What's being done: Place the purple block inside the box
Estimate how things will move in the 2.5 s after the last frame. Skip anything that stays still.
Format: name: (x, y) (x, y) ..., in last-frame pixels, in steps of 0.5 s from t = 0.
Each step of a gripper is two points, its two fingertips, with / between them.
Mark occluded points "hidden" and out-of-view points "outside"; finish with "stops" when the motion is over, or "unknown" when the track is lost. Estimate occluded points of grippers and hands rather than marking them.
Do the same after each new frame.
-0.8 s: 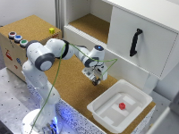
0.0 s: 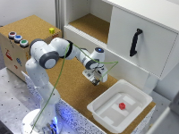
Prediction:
purple block: (95, 83) (95, 82) (95, 78) (101, 79) (110, 90) (120, 97)
gripper: (99, 81)/(95, 77) (99, 79)/(96, 77) (100, 74)/(97, 72) (105, 72)/(102, 70) (116, 84)/(113, 82) (126, 92)/(123, 89)

